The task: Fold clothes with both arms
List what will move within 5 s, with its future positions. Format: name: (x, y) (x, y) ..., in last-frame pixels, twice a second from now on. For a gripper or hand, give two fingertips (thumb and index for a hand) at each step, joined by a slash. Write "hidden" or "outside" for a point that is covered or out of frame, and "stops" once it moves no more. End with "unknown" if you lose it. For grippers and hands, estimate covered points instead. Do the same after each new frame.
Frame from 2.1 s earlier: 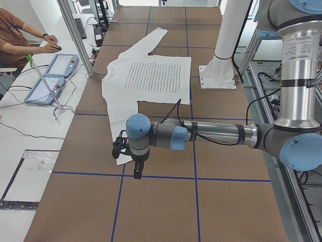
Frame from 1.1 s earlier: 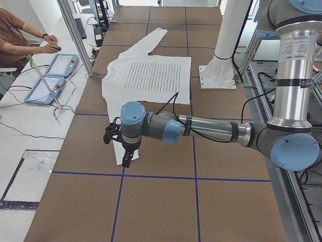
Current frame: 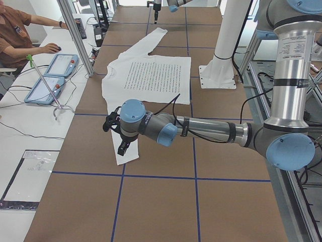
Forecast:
hand on the right: (70, 29)/(77, 25) (70, 30)/(78, 25) (70, 30)/(78, 26) (70, 30)/(78, 26) (69, 30)/(77, 26) (68, 32)/(74, 29) (67, 34)/(72, 33) (66, 35)/(70, 35) stops
robot's right gripper: (156, 24)/(156, 21) (158, 30)/(158, 26) (159, 30)/(160, 26) (160, 30)/(160, 28) (159, 30)/(159, 30) (157, 28)/(157, 28) (147, 31)/(147, 31) (136, 38)/(136, 38) (134, 53)/(134, 53) (139, 69)/(139, 69) (141, 79)/(141, 78)

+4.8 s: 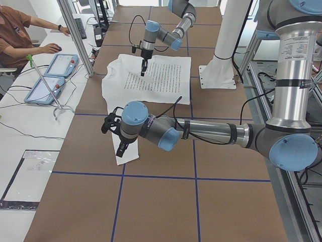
black computer mouse: (56, 49) (56, 49) (56, 49) (56, 49) (58, 48) (60, 47) (63, 46) stops
hand on the left: (56, 47)/(61, 48) (56, 47)/(61, 48) (56, 47)/(60, 48) (56, 47)/(60, 48) (57, 46)/(62, 47) (60, 45)/(65, 46) (62, 44)/(68, 45) stops
robot's left gripper: (121, 153)/(129, 136) (121, 153)/(129, 137) (121, 153)/(129, 137) (119, 152)/(127, 136) (124, 150)/(128, 135) (129, 157)/(131, 142) (126, 163)/(128, 149) (124, 165)/(127, 152) (123, 167)/(126, 154) (123, 168)/(126, 154) (124, 168)/(126, 157)
robot's right gripper: (142, 76)/(142, 76) (139, 81)/(139, 81) (137, 82)/(137, 80) (134, 79)/(135, 75) (134, 60)/(136, 54) (141, 36)/(141, 30) (144, 23)/(144, 17) stops

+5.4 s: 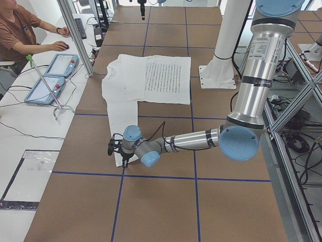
white long-sleeve printed shirt: (139, 88) (140, 88) (140, 88) (140, 87) (142, 84) (144, 80) (145, 78) stops
hand on the left: (62, 45)/(67, 46) (63, 44)/(68, 46) (63, 44)/(68, 46) (63, 44)/(68, 45) (62, 44)/(67, 45) (59, 38)/(64, 36) (57, 33)/(62, 30) stops
hand on the right: (64, 36)/(68, 36) (64, 36)/(68, 36) (64, 36)/(68, 36) (64, 36)/(68, 36) (64, 36)/(68, 36) (61, 38)/(65, 38) (59, 39)/(63, 40) stops
robot's left gripper: (124, 166)/(125, 158) (124, 160)/(124, 158) (124, 156)/(124, 156) (124, 140)/(124, 140) (123, 107)/(123, 107) (128, 63)/(128, 63) (135, 41)/(135, 41) (136, 42)/(136, 42) (143, 49)/(142, 49) (147, 52)/(144, 45) (146, 58)/(144, 48)
robot's right gripper: (144, 20)/(144, 15) (144, 20)/(144, 14) (144, 19)/(144, 14) (144, 18)/(144, 13) (144, 17)/(144, 12) (148, 14)/(148, 9) (149, 13)/(149, 7) (149, 12)/(149, 7) (149, 13)/(149, 8) (148, 13)/(148, 8) (149, 17)/(150, 13)

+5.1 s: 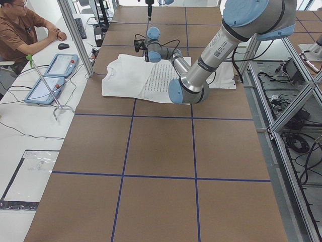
robot's left gripper: (146, 60)/(144, 50) (145, 75)/(145, 64) (152, 93)/(154, 82) (156, 97)/(158, 86) (156, 97)/(158, 86) (156, 95)/(159, 84) stops
robot's right gripper: (150, 20)/(151, 16) (160, 32)/(161, 28) (175, 48)/(176, 43) (186, 56)/(187, 50) (189, 60)/(190, 54) (190, 60)/(190, 55) (190, 60)/(190, 56) (189, 59)/(189, 56) stops

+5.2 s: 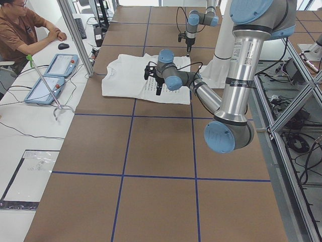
robot's left gripper: (158, 95)/(160, 84) (172, 100)/(172, 89) (182, 102)/(181, 92) (185, 105)/(183, 96) (185, 106)/(183, 98) (187, 106)/(185, 100) (187, 106)/(186, 100) (188, 104)/(187, 101) (188, 100)/(188, 100) (191, 92)/(191, 91) (199, 85)/(199, 84)
robot's right gripper: (188, 56)/(188, 56) (186, 55)/(186, 55) (185, 54)/(185, 54) (184, 54)/(184, 54) (184, 53)/(184, 53) (184, 53)/(184, 52) (183, 52)/(183, 52) (183, 52)/(183, 52) (183, 52)/(183, 52) (185, 50)/(185, 50) (196, 45)/(196, 44)

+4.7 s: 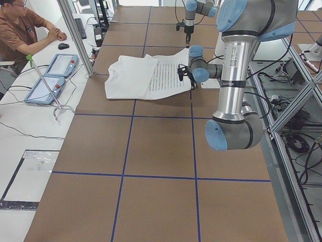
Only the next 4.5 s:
white long-sleeve printed shirt: (149, 76) (153, 76) (157, 76) (159, 76) (155, 76) (150, 77) (149, 76) (148, 76) (147, 76) (146, 76)
robot's left gripper: (193, 89)/(193, 89) (204, 81)/(204, 81) (209, 77)/(209, 77) (193, 73)/(193, 73) (169, 75)/(169, 74) (154, 77)/(154, 76) (140, 87)/(140, 87) (137, 93)/(137, 93) (134, 91)/(134, 91) (129, 93)/(129, 93)
robot's right gripper: (188, 48)/(188, 48) (200, 43)/(200, 43) (203, 39)/(203, 39) (189, 39)/(189, 39) (170, 37)/(170, 37) (155, 39)/(155, 39) (145, 41)/(145, 41) (138, 42)/(138, 42) (135, 45)/(135, 45) (135, 45)/(135, 45)

